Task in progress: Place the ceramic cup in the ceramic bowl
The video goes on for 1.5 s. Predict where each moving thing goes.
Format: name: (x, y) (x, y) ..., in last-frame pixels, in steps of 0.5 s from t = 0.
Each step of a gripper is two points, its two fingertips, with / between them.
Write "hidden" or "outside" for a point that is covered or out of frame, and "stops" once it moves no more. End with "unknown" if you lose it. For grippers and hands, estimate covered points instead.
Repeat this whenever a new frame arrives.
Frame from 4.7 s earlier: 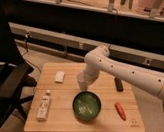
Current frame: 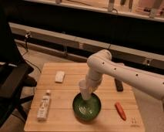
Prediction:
white ceramic cup: (85, 90) (85, 90) (86, 90) (90, 89)
robot's right gripper: (90, 92)/(89, 91) (90, 92)/(89, 91) (93, 94)/(89, 89) (102, 97)/(90, 83)

